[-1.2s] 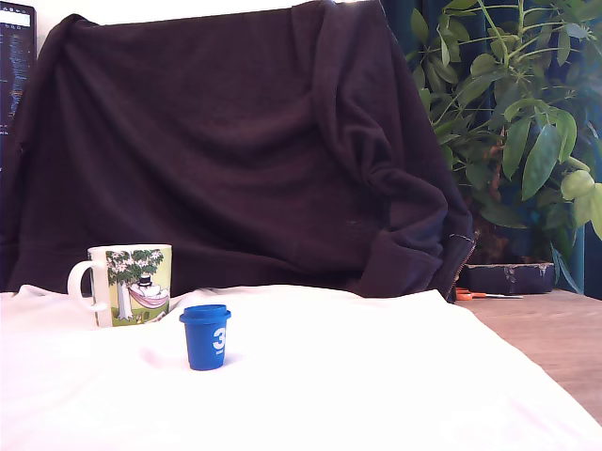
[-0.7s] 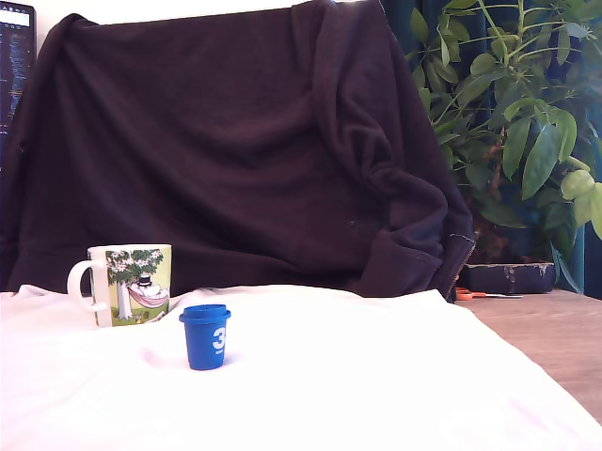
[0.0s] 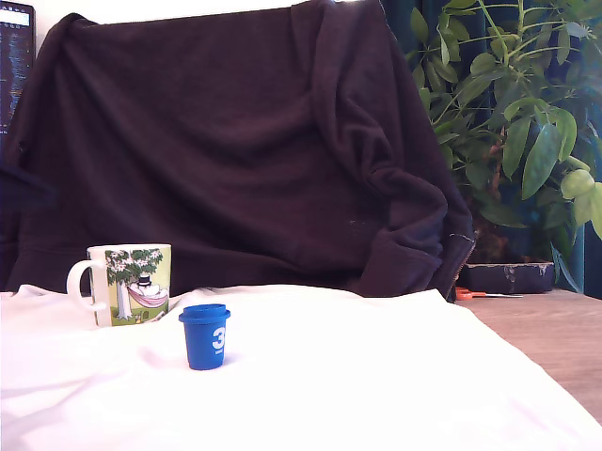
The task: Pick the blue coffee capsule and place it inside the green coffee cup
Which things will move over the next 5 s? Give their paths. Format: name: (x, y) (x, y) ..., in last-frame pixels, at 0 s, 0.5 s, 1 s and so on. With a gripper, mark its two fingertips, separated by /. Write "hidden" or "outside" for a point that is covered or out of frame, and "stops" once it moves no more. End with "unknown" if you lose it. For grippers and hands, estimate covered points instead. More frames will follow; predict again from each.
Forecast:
blue coffee capsule: (205, 336) (205, 336) (205, 336) (205, 336) (205, 336) (204, 335) (202, 285) (179, 230) (135, 202) (117, 217) hidden
gripper: (35, 200)/(50, 197) (73, 253)/(109, 250) (117, 300)/(153, 301) (170, 327)/(204, 330) (206, 340)/(236, 344) (221, 347)/(236, 350) (229, 334)/(240, 336) (198, 205)/(211, 205) (135, 216)/(150, 217) (127, 245)/(149, 244) (120, 221)/(156, 219)

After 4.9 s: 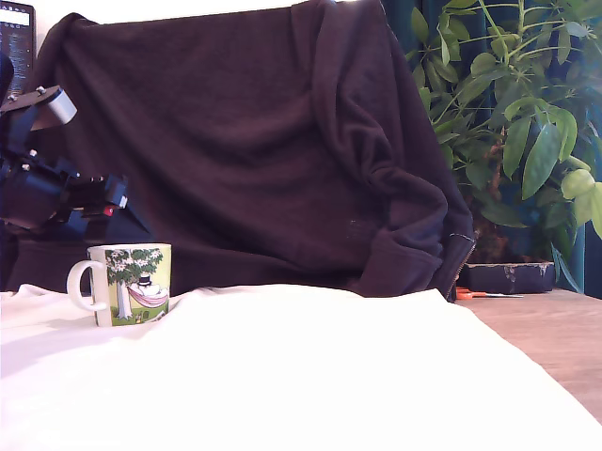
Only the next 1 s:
gripper: (121, 237)/(158, 235) (81, 135)/(97, 133) (26, 100)/(26, 100)

